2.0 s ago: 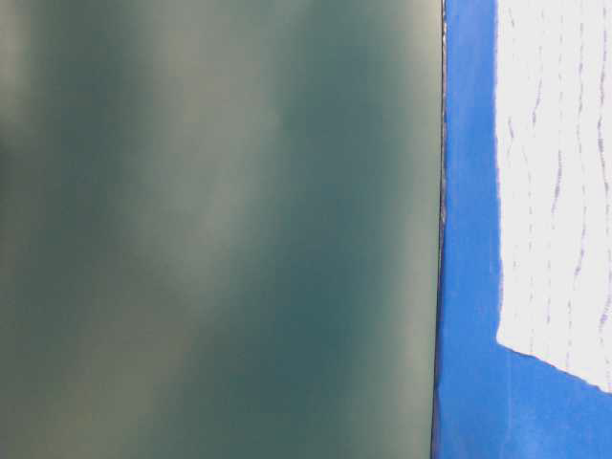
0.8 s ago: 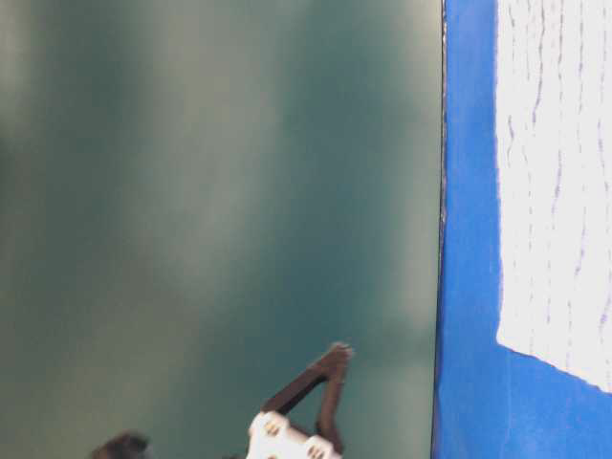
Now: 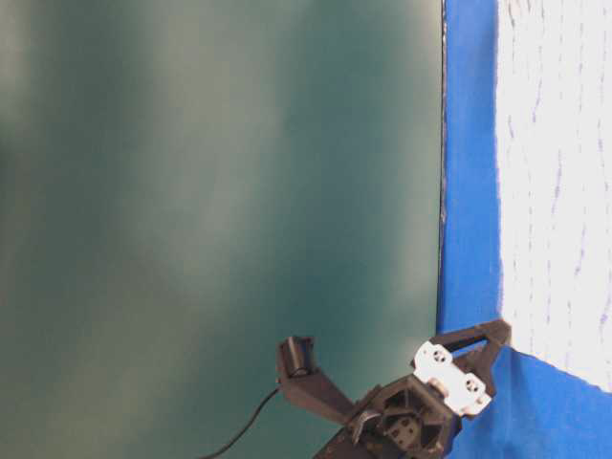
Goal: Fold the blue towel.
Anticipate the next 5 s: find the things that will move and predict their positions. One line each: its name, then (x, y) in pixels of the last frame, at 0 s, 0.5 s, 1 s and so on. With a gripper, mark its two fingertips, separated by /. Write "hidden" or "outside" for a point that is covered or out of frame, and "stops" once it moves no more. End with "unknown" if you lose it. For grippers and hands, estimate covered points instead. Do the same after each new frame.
white towel with blue stripes: (557, 184) (555, 184) (555, 184) (546, 181) (544, 177) (568, 188) (587, 202) stops
robot's left gripper: (468, 348)/(492, 319) (483, 339)/(498, 320) (495, 330)/(499, 326) (452, 330)/(455, 326) (461, 328)/(464, 324) (524, 364)/(531, 365) (575, 410)/(585, 416) (583, 415)/(593, 421) (555, 404)/outside (476, 376)/(512, 381) (519, 357)/(560, 355)

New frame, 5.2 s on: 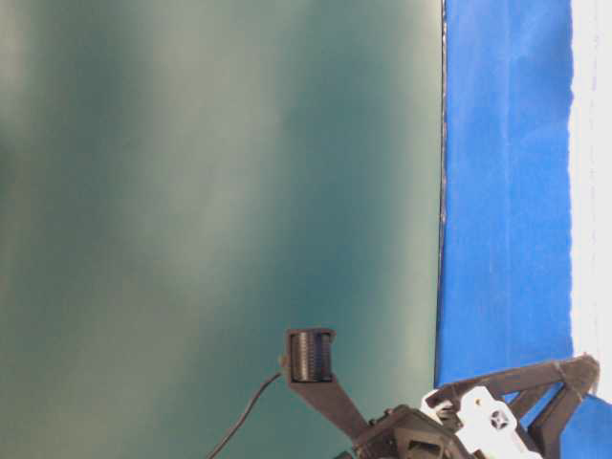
white towel with blue stripes: (591, 201) (564, 203) (537, 206) (508, 207) (492, 176) (477, 105) (474, 58) (507, 38) (533, 86) (538, 135) (539, 153)
robot's left gripper: (540, 363)/(584, 360) (572, 371)/(580, 371) (550, 380)/(555, 380) (384, 371)/(386, 372) (347, 318)/(349, 320) (369, 166)/(372, 166) outside outside outside outside outside
robot's right gripper: outside outside outside outside outside (299, 41)/(296, 31) (302, 121)/(298, 108) (305, 99)/(301, 86) (371, 162)/(365, 149) (396, 208)/(389, 195) (399, 220)/(379, 186)

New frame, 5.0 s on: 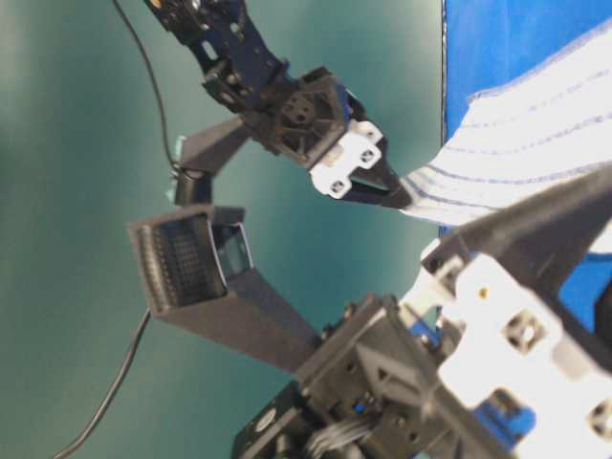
white towel with blue stripes: (539, 153) (547, 158) (548, 159) (548, 159) (548, 159) (548, 159) (548, 159) (548, 159) (542, 156) (534, 155) (555, 147)
robot's left gripper: outside (389, 290)/(409, 300) (223, 395)/(213, 417) (220, 444)/outside (312, 332)/(320, 313) (419, 267)/(440, 229) (457, 245)/(479, 206) (474, 227)/(477, 223) (444, 218)/(446, 214) (430, 217)/(433, 213) (489, 215)/(494, 213)
robot's right gripper: (399, 220)/(379, 186) (302, 160)/(293, 137) (218, 39)/(225, 41) outside/(244, 6) (316, 48)/(314, 33) (438, 109)/(424, 78) (482, 130)/(465, 98) (481, 124)/(474, 112) (448, 124)/(442, 112) (438, 120)/(433, 108) (471, 71)/(464, 67)

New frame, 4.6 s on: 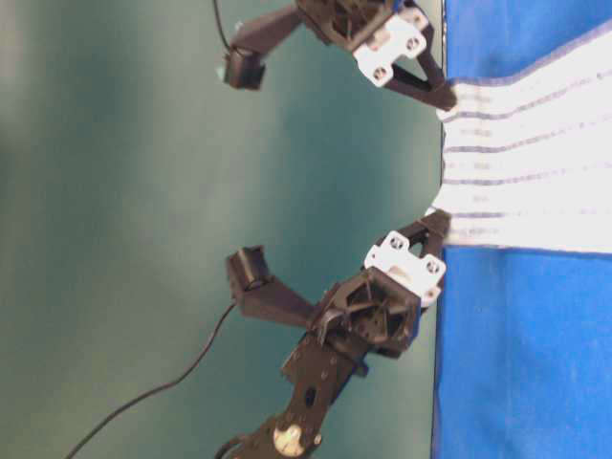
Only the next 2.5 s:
white towel with blue stripes: (533, 155) (559, 145) (577, 140) (585, 138) stops
robot's left gripper: (429, 218)/(432, 214) (510, 212)/(516, 210) outside outside outside (450, 294)/(503, 331)
robot's right gripper: (439, 115)/(434, 104) (487, 62)/(480, 60) outside/(577, 8) outside outside/(608, 4) outside

